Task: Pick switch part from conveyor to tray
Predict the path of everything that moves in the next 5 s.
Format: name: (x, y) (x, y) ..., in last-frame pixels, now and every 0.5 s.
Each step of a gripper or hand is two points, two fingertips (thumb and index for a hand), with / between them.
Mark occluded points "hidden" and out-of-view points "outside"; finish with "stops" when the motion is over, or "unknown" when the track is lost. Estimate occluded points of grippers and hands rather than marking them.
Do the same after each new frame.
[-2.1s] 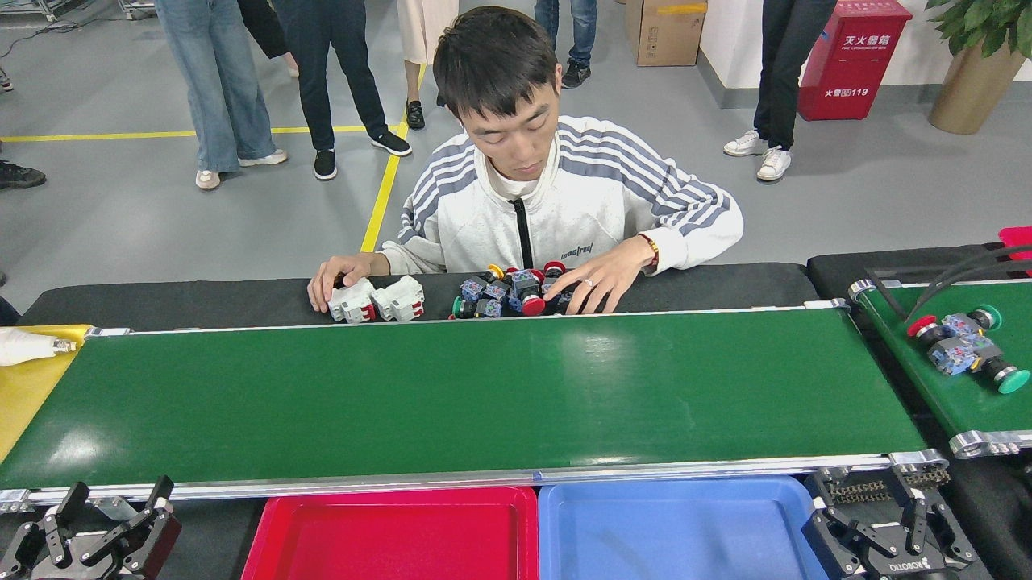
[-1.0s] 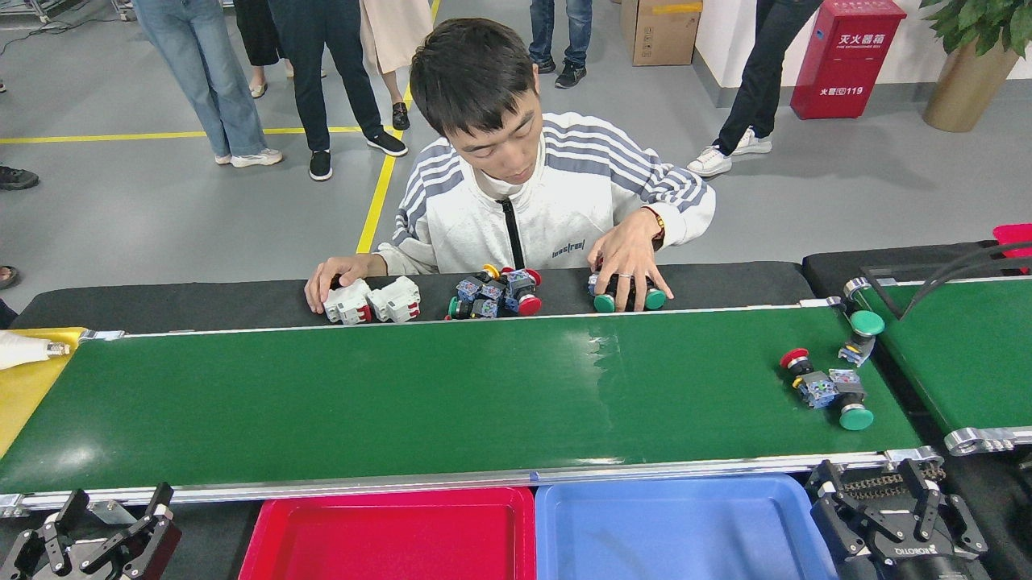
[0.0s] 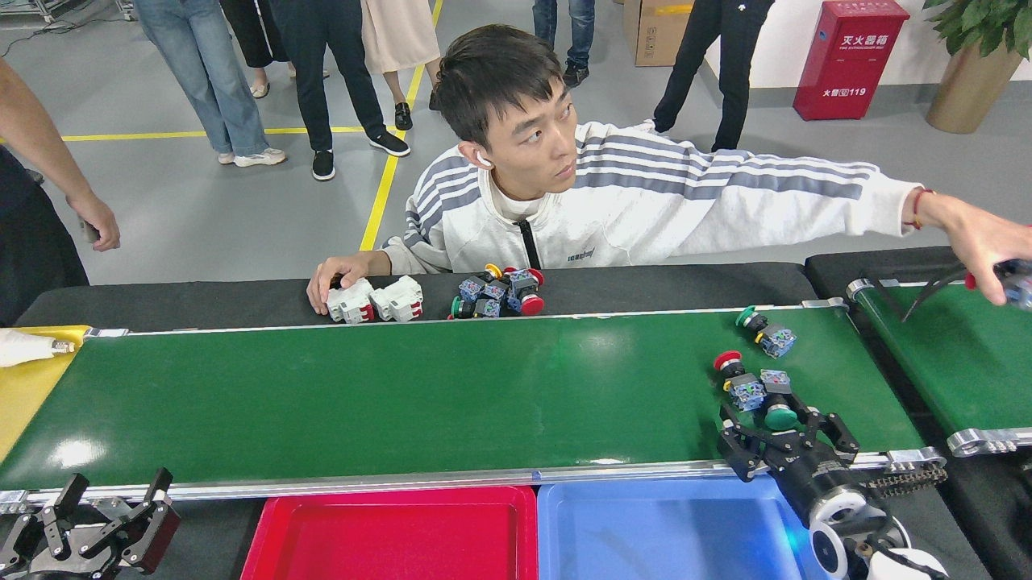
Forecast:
red push-button switch: (738, 380) (704, 381) (629, 396) (409, 562) (378, 575) (381, 575) (381, 575) (379, 576) (368, 578) hidden hidden
green push-button switch: (777, 400) (733, 382) (655, 382) (422, 518) (410, 524) (410, 524) (410, 524) (411, 523) (416, 519) (407, 520) (407, 519)
green push-button switch: (766, 333) (739, 335) (712, 338) (677, 338) (640, 339) (606, 340) (575, 340) (542, 342) (517, 343) (473, 344) (443, 344)
red push-button switch: (996, 284) (987, 355) (948, 359) (857, 401) (816, 400) (779, 400) (745, 401) (675, 426) (463, 564) hidden hidden
green push-button switch: (1021, 293) (1025, 350) (997, 361) (966, 371) (895, 381) (830, 400) (797, 398) (763, 392) (735, 396) (685, 394) (653, 394)
green push-button switch: (1016, 274) (1002, 322) (967, 327) (951, 330) (944, 335) (935, 348) (884, 380) (855, 391) (828, 395) (777, 390) (745, 389)
red push-button switch: (527, 292) (534, 292) (535, 293) (539, 293) (557, 292) (633, 281) (969, 241) (1019, 344) (980, 356) (892, 370) (835, 385)
red push-button switch: (501, 287) (508, 285) (511, 287) (513, 288) (532, 283) (618, 266) (977, 232) (998, 320) (973, 328) (939, 338) (901, 356)
red push-button switch: (522, 287) (529, 287) (530, 288) (542, 290) (560, 279) (640, 263) (993, 230) hidden (1006, 308) (964, 312) (946, 325)
white circuit breaker: (398, 300) (407, 298) (417, 300) (418, 300) (410, 301) (408, 301) (410, 301) (412, 301) (427, 300) (431, 264) (880, 275)
white circuit breaker: (351, 301) (363, 300) (375, 300) (376, 300) (368, 301) (366, 301) (368, 301) (370, 301) (385, 301) (369, 303) (368, 302)
hand on the left: (345, 285)/(326, 304) (398, 282)/(362, 301) (405, 285)/(374, 303) (405, 285)/(372, 303) (395, 287)/(364, 305) (394, 288)/(361, 306) (395, 288)/(361, 306) (397, 289)/(366, 307) (408, 292)/(399, 312) (393, 302)/(367, 314) (394, 304)/(362, 315)
hand on the right: (971, 277)/(1000, 303) (905, 291)/(950, 299) (549, 259)/(529, 275) (539, 277)/(522, 295) (551, 274)/(534, 294) (625, 266)/(615, 286) (946, 249)/(1000, 240) (922, 311)/(953, 304) (570, 238)/(552, 247) (463, 253)/(446, 261) (869, 291)/(887, 278)
robot's left gripper: (84, 478)/(163, 474) (107, 472)/(184, 470) (109, 470)/(184, 468) (98, 468)/(175, 467) (97, 471)/(174, 469) (95, 468)/(172, 466) (97, 467)/(174, 465) (99, 467)/(175, 466) (127, 451)/(201, 453) (322, 388)/(386, 409) (390, 357)/(449, 373)
robot's right gripper: (788, 401)/(726, 411) (719, 382)/(709, 384) (646, 386)/(643, 388) (520, 456)/(480, 520) (846, 496)/(772, 490) (844, 440)/(773, 434) (771, 403)/(719, 403) (694, 400)/(693, 401) (509, 484)/(464, 550) (799, 482)/(731, 486) (667, 391)/(606, 402)

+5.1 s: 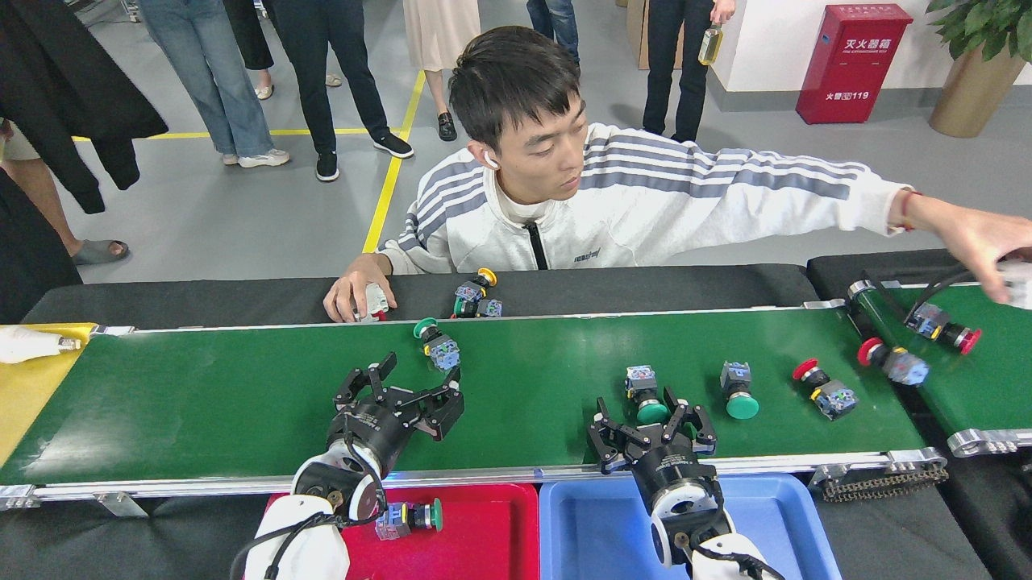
green push-button switch: (408, 519) (396, 522) (386, 525) (390, 525) (413, 515) (426, 510) (429, 511) (413, 516) stops
green push-button switch: (437, 343) (384, 350) (341, 351) (339, 366) (444, 517) (483, 577) (484, 578) (453, 567) (446, 559) stops
green push-button switch: (647, 395) (553, 426) (429, 571) (427, 570) (439, 563) (446, 559) (450, 559) (424, 562) stops
green push-button switch: (738, 390) (684, 387) (637, 385) (608, 390) (600, 396) (577, 398) (543, 398) (489, 400) (451, 399) (425, 398) (421, 443)
red push-button switch: (824, 388) (768, 383) (721, 380) (693, 383) (691, 394) (668, 391) (559, 463) (458, 548) (450, 559) stops
red push-button switch: (892, 361) (807, 377) (758, 374) (732, 379) (729, 392) (703, 392) (589, 448) (486, 514) stops
red push-button switch: (943, 329) (905, 338) (812, 371) (787, 377) (788, 395) (769, 403) (735, 404) (680, 399) (641, 398) (616, 395) (571, 432)
white circuit breaker: (1017, 282) (997, 333) (935, 327) (900, 333) (876, 359) (847, 370) (815, 373) (760, 366) (720, 365) (687, 366) (653, 366)
white circuit breaker: (369, 301) (356, 307) (532, 290) (576, 290) (747, 263) (935, 318) (1014, 367) (959, 358) (902, 379) (860, 393) (826, 394)
yellow push-button switch: (474, 288) (458, 288) (445, 292) (448, 292) (482, 287) (499, 287) (505, 286) (493, 297) (678, 269) (892, 298) (978, 359)
green push-button switch: (464, 308) (448, 309) (434, 312) (439, 311) (471, 307) (489, 305) (494, 304) (485, 308) (666, 274) (897, 292) (1018, 345)
red push-button switch: (489, 309) (472, 311) (460, 313) (463, 313) (496, 308) (512, 308) (516, 308) (497, 310) (688, 276) (821, 253) hidden
hand on the left: (395, 304)/(363, 316) (383, 305)/(351, 310) (544, 264)/(521, 283) (500, 248)/(497, 266) (540, 272)/(536, 284) (557, 280)/(552, 294) (532, 244)/(532, 260) (489, 219)/(494, 236) (485, 222)/(490, 241) (490, 227)/(495, 245) (516, 235)/(515, 256)
hand on the right: (1001, 301)/(1030, 282) (899, 257)/(938, 269) (556, 247)/(565, 269) (553, 287)/(576, 308) (721, 259)/(758, 270) (921, 305)/(941, 305) (748, 301)/(740, 300) (498, 287)/(477, 298) (646, 268)/(677, 281) (869, 297)/(917, 293) (807, 314)/(819, 309)
robot's left gripper: (398, 357)/(457, 372) (374, 356)/(431, 363) (336, 354)/(383, 352) (355, 364)/(356, 364) (381, 488)/(422, 543) (238, 447)/(304, 462) (241, 431)/(309, 448) (329, 437)/(390, 466) (425, 410)/(482, 441) (407, 375)/(458, 392) (440, 404)/(444, 405)
robot's right gripper: (654, 391)/(610, 398) (563, 422)/(558, 424) (554, 452)/(496, 498) (756, 441)/(690, 447) (764, 416)/(698, 419) (699, 396)/(675, 399) (633, 397)/(617, 403) (632, 439)/(576, 478) (760, 447)/(695, 456) (616, 394)/(601, 398) (600, 403)/(597, 404)

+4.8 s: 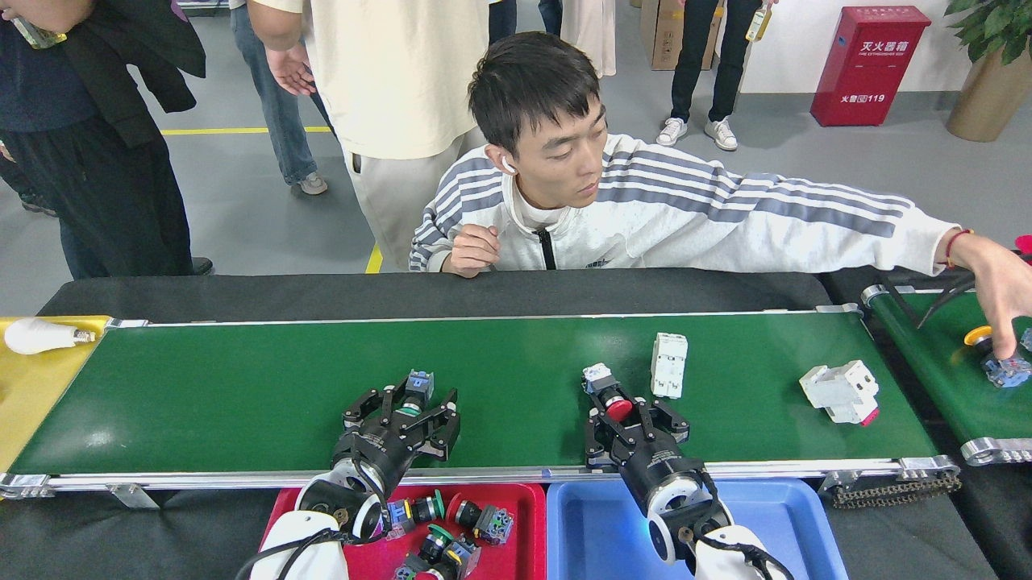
green push-button switch: (414, 398) (428, 503) (397, 529) (372, 556) hidden hidden hidden (358, 564) stops
red push-button switch: (482, 520) (483, 520) (498, 513) (497, 510) (499, 508) (490, 509) (484, 510) (490, 510) (494, 511) stops
red push-button switch: (606, 392) (524, 487) (484, 535) (493, 549) (496, 550) (485, 549) (481, 552) (488, 552) (493, 551) stops
white circuit breaker: (668, 366) (634, 367) (614, 370) (573, 369) (537, 369) (488, 369) (466, 379) (553, 477) (650, 562) (662, 569) (660, 569)
white circuit breaker: (840, 392) (808, 397) (787, 402) (745, 400) (704, 400) (671, 402) hidden hidden hidden hidden hidden
yellow push-button switch: (996, 358) (953, 362) (894, 390) (839, 391) (800, 392) (749, 386) (707, 385) (681, 389) (651, 392) (621, 392) (583, 392)
green push-button switch: (1026, 343) (1008, 347) (976, 366) (895, 384) (860, 390) (812, 385) (770, 382) (744, 387) (716, 390) (686, 391) (646, 390)
red push-button switch: hidden (1029, 358) (1017, 352) (984, 344) (967, 357) (875, 383) (822, 387) (798, 392) (770, 397) (740, 398) (673, 407)
hand on the left: (493, 230)/(498, 248) (546, 241)/(539, 265) (577, 237)/(584, 247) (576, 249)/(585, 260) (577, 251)/(587, 263) (564, 251)/(574, 263) (557, 251)/(567, 263) (566, 251)/(576, 263) (573, 251)/(583, 263) stops
hand on the right: (1003, 354)/(1030, 330) (552, 261)/(543, 281) (559, 268)/(537, 287) (557, 274)/(531, 291) (558, 275)/(532, 292) (546, 275)/(521, 292) (539, 275)/(513, 292) (548, 275)/(522, 292) (554, 275)/(528, 292) stops
robot's left gripper: (429, 385)/(437, 388) (410, 472)/(461, 517) (290, 459)/(354, 482) (328, 455)/(391, 478) (461, 386)/(522, 414) (461, 368)/(520, 390) (449, 373)/(452, 373) (520, 454)/(539, 470) (603, 524)/outside (257, 438)/(325, 437) (235, 444)/(305, 443)
robot's right gripper: (610, 397)/(606, 398) (537, 477)/(532, 481) (527, 495)/(467, 547) (837, 492)/(761, 489) (726, 387)/(671, 395) (667, 394)/(666, 394) (781, 507)/(721, 531) (852, 497)/(785, 499) (838, 423)/(771, 423) (741, 401)/(731, 402) (699, 396)/(696, 396)

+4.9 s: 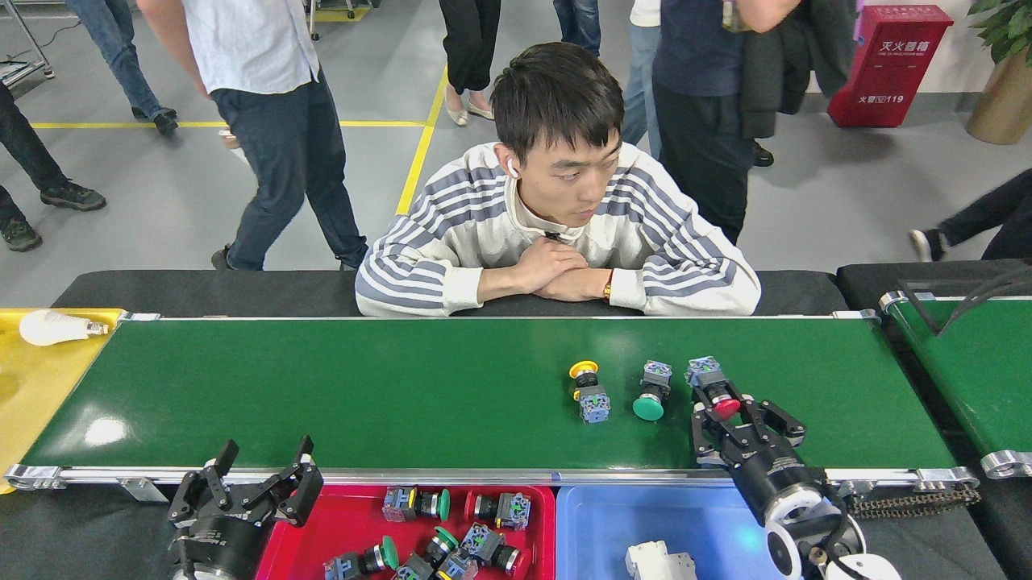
green push-button switch: (418, 504) (418, 504) hidden hidden (387, 517) (393, 515) stops
green push-button switch: (451, 570) (450, 571) (439, 573) (432, 575) (424, 576) (429, 575) stops
green push-button switch: (426, 557) (426, 557) hidden (405, 567) (396, 568) (401, 567) stops
green push-button switch: (361, 562) (361, 562) hidden hidden (337, 577) hidden (348, 572) stops
red push-button switch: (498, 509) (496, 510) (484, 512) (476, 517) (469, 521) (477, 521) (485, 519) stops
red push-button switch: (497, 549) (494, 550) (483, 554) (474, 555) (465, 557) (471, 557) stops
white circuit breaker: (660, 569) hidden (648, 565) (642, 563) (634, 560) (640, 563) stops
yellow push-button switch: (589, 392) (553, 392) (503, 393) (458, 396) (414, 400) (428, 499) (449, 526) stops
green push-button switch: (651, 390) (616, 390) (566, 390) (519, 391) (474, 383) (448, 380) (422, 380) (391, 381) (350, 385) (310, 388) (360, 455)
red push-button switch: (713, 388) (520, 483) (484, 522) (475, 536) stops
hand on the left: (579, 251)/(589, 263) (576, 251)/(586, 263) (562, 251)/(572, 263) (548, 251)/(558, 263) (535, 251)/(545, 264) (537, 235)/(550, 247) stops
hand on the right: (560, 275)/(534, 292) (557, 275)/(532, 292) (546, 275)/(520, 292) (532, 277)/(506, 293) (521, 277)/(498, 292) (532, 250)/(517, 262) (539, 238)/(525, 242) stops
robot's left gripper: (241, 446)/(310, 443) (247, 427)/(317, 432) (437, 429)/(499, 463) (434, 414)/(494, 436) (417, 395)/(428, 397) (412, 487)/(463, 533) (309, 470)/(372, 495) (238, 441)/(308, 448) (293, 386)/(352, 403) (313, 388)/(329, 392) (354, 442)/(385, 465)
robot's right gripper: (720, 391)/(717, 392) (537, 474)/(483, 527) (765, 437)/(698, 451) (862, 466)/(790, 464) (853, 462)/(783, 465) (863, 467)/(793, 470) stops

